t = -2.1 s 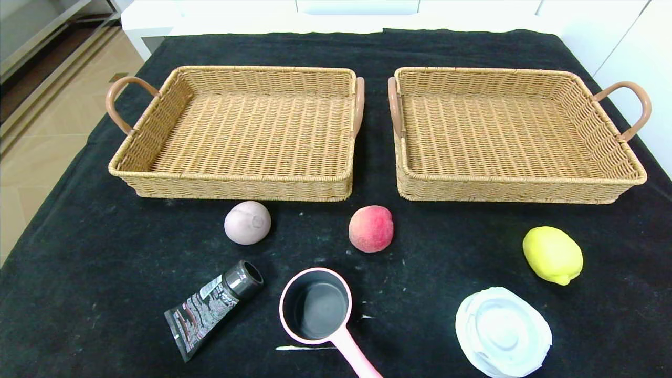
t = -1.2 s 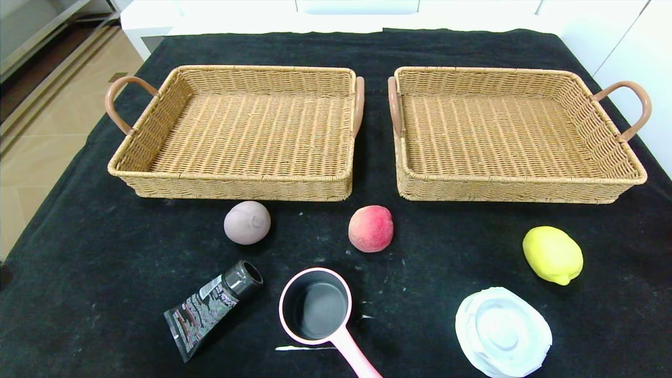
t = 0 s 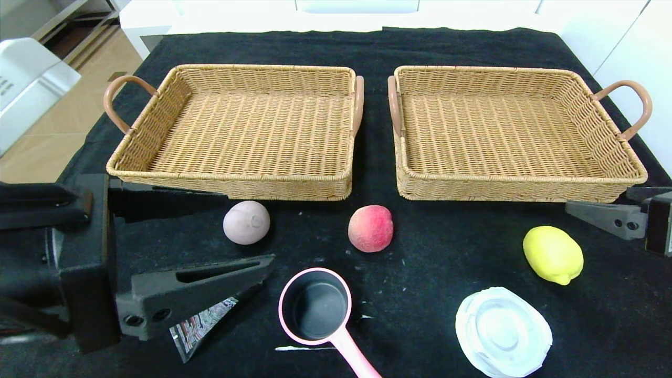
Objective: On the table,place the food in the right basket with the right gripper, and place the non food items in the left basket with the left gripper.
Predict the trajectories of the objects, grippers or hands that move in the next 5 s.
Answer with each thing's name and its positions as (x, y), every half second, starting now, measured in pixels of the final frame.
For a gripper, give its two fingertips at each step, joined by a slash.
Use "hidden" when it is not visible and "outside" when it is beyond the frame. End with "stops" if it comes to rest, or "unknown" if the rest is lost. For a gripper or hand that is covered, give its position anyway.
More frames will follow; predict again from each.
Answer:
yellow lemon: (552, 255) (552, 255) (552, 255) (552, 255) (552, 255) (552, 255) (552, 255) (552, 254) (556, 251) (575, 232) (588, 195)
robot's right gripper: (570, 207)/(628, 195) (564, 209)/(622, 196) (555, 224)/(612, 212) (540, 240)/(596, 229) (523, 247)/(577, 237) (520, 252)/(573, 242) (520, 255)/(566, 247) (525, 254)/(560, 248) (526, 253)/(561, 246) (543, 236)/(580, 230) (563, 187)/(604, 182)

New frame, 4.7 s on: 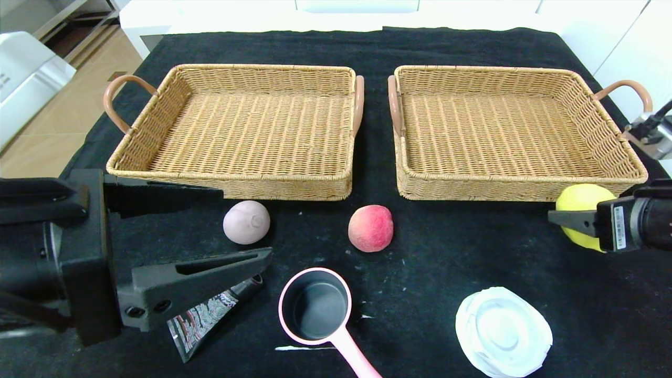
yellow lemon: (589, 217) (586, 176) (584, 135) (578, 102) (566, 101) (557, 98) (548, 103) (525, 120) (525, 120) (525, 120) hidden
robot's right gripper: (554, 217)/(593, 211) (568, 158)/(609, 155) (559, 119)/(600, 118) (545, 103)/(584, 103) (536, 104)/(572, 104) (532, 99)/(565, 100) (525, 102)/(561, 103) (520, 103)/(564, 104) (523, 98)/(572, 100) (517, 102)/(572, 102) (479, 118)/(540, 117)

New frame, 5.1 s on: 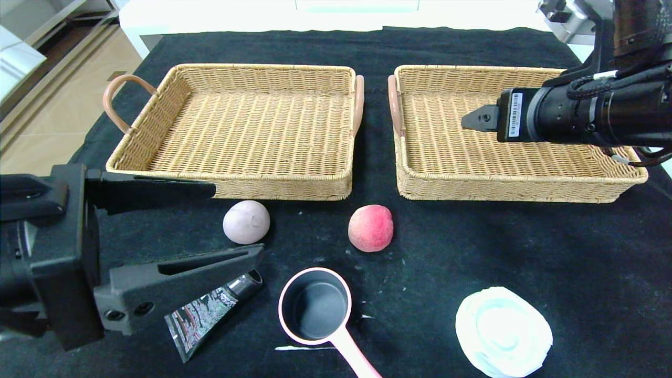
red peach: (371, 229) (371, 229) (371, 229) (371, 229) hidden hidden hidden hidden hidden hidden (375, 213)
robot's left gripper: (210, 190)/(252, 252) (208, 189)/(249, 252) (206, 188)/(246, 251) (198, 184)/(238, 248) stops
robot's right gripper: (468, 123)/(531, 123) (422, 155)/(487, 160) (372, 196)/(438, 197) (347, 213)/(412, 211) (337, 231)/(400, 225) (335, 229)/(396, 222) (340, 228)/(398, 220) (343, 229)/(395, 222) (350, 228)/(388, 223) (350, 230)/(388, 225) (345, 225)/(385, 218)

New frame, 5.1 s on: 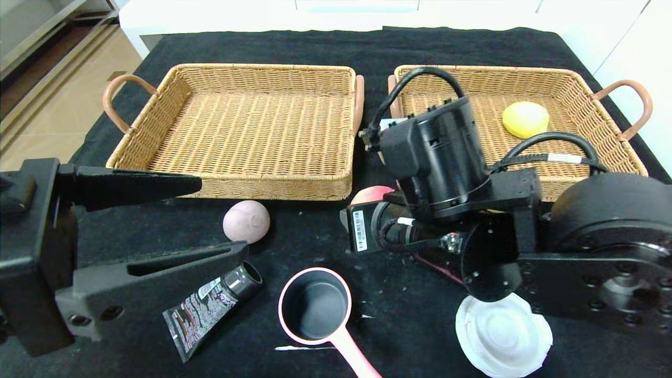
red peach: (375, 213) (423, 156) (492, 130) (562, 106) (574, 112) (582, 121) (580, 131) (578, 141) stops
robot's right gripper: (348, 215)/(390, 209) (386, 159)/(428, 153) (470, 121)/(508, 118) (530, 109)/(569, 108) (558, 115)/(596, 116) (554, 123)/(595, 124) (553, 122)/(603, 124) (557, 133)/(613, 135) (577, 167)/(640, 171) (565, 225)/(630, 230) (549, 293)/(611, 285)

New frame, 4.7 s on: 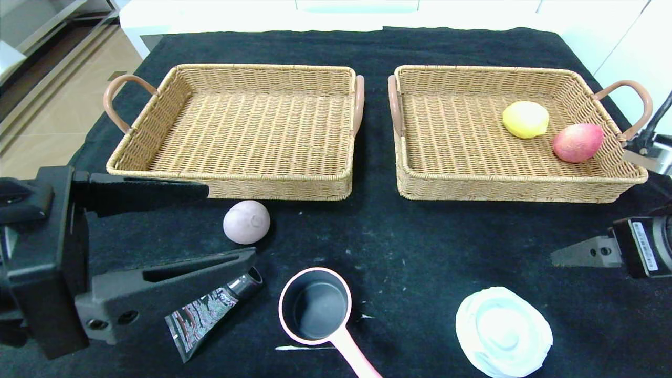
white plastic dish: (503, 332) (503, 332) (503, 332) (503, 332) (503, 332) (502, 332) (509, 334) (520, 336) (525, 336) (519, 323) (497, 286)
robot's right gripper: (557, 257)/(620, 256) (545, 314)/(606, 302) (538, 334)/(598, 319) (528, 333)/(588, 321) (529, 333)/(589, 322) (526, 335)/(586, 323) (535, 335)/(574, 327) (553, 331)/(556, 331) (553, 332)/(557, 331) (547, 322)/(551, 321) (524, 287)/(528, 286)

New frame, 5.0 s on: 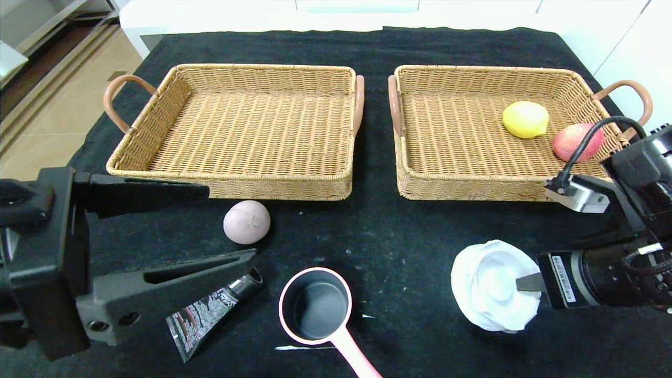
white plastic dish: (497, 286) (445, 248) (403, 238) (383, 243) (379, 242) stops
robot's left gripper: (204, 192)/(244, 258) (204, 193)/(244, 259) (202, 192)/(241, 260) (201, 192)/(240, 259) (200, 192)/(239, 259) (201, 192)/(240, 260) (200, 192)/(239, 260) (203, 194)/(242, 261) (205, 196)/(245, 262) (213, 201)/(254, 265) (216, 201)/(258, 262)
robot's right gripper: (524, 287)/(528, 286) (473, 250)/(477, 250) (429, 240)/(432, 240) (410, 244)/(413, 244) (399, 246)/(420, 245) (387, 248)/(431, 247) (404, 237)/(457, 228) (452, 226)/(499, 211) (515, 235)/(547, 208) (558, 236)/(582, 207) (565, 243)/(590, 215)

